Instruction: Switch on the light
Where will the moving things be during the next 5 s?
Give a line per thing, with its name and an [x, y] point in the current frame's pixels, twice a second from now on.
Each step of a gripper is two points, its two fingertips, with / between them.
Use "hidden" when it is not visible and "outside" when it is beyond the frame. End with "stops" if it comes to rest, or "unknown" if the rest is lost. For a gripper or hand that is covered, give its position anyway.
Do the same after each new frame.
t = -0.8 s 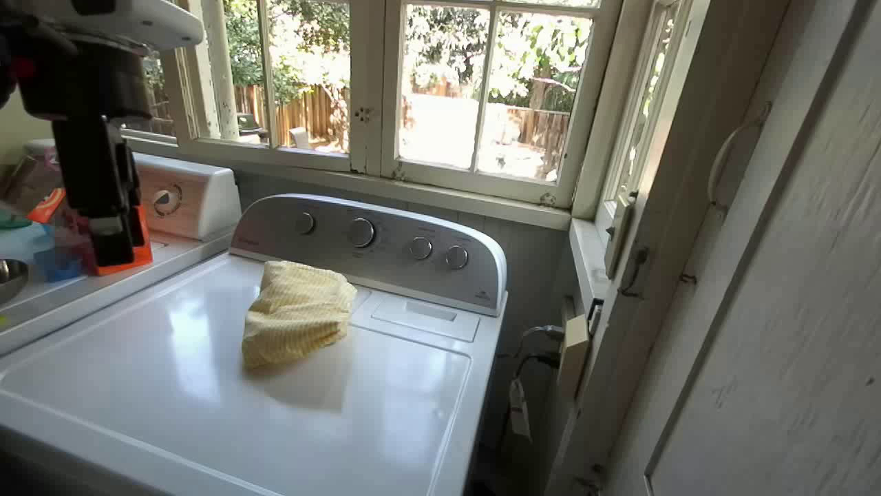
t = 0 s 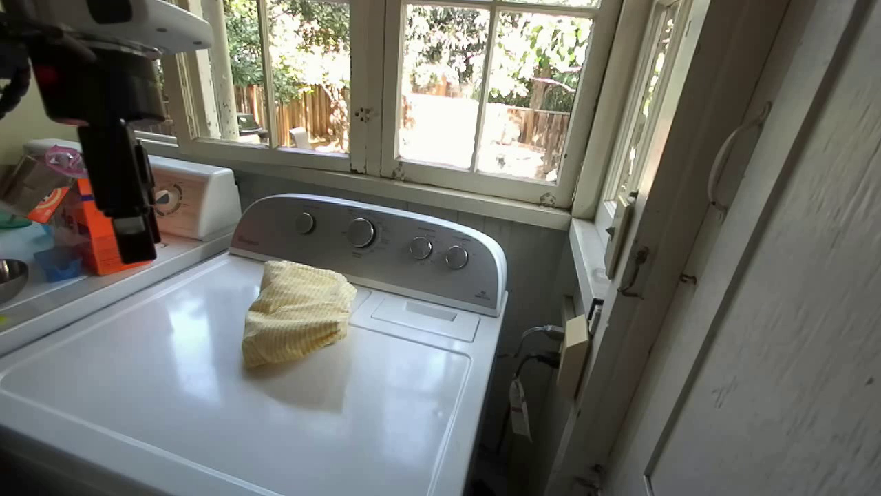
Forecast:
gripper: [146, 263]/[151, 248] [245, 247]/[244, 227] [339, 215]/[338, 195] [415, 200]/[414, 182] [485, 185]/[480, 169] [509, 181]/[503, 166] [526, 188]/[520, 172] [560, 201]/[555, 191] [585, 199]/[585, 199] [603, 212]/[602, 212] [607, 223]/[606, 223]

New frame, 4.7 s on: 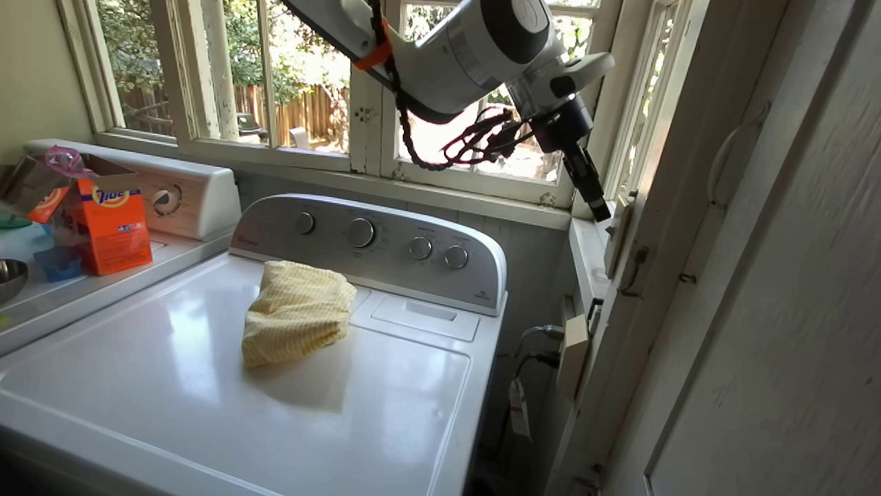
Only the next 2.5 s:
gripper: [605, 217]/[605, 217] [607, 226]/[606, 226] [603, 230]/[603, 230] [587, 261]/[587, 261] [554, 227]/[551, 224] [537, 195]/[509, 190]

